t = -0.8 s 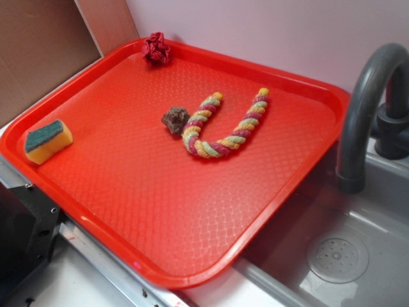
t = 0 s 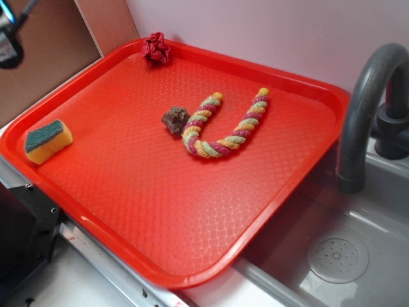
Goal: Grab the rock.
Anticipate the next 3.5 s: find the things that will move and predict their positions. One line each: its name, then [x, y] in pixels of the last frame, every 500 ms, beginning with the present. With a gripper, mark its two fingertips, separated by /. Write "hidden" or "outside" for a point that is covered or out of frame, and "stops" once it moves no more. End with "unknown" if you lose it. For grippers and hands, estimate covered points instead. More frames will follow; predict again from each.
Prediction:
brown rock: [176, 120] [176, 120] [176, 120] [176, 120] [176, 120] [173, 118] [167, 114] [163, 111]
robot's right gripper: [16, 29]/[24, 55] [95, 44]/[72, 76] [159, 63]/[127, 94] [186, 81]/[153, 108] [197, 107]/[163, 130] [210, 118]/[178, 141] [212, 125]/[189, 141] [171, 92]/[156, 112]

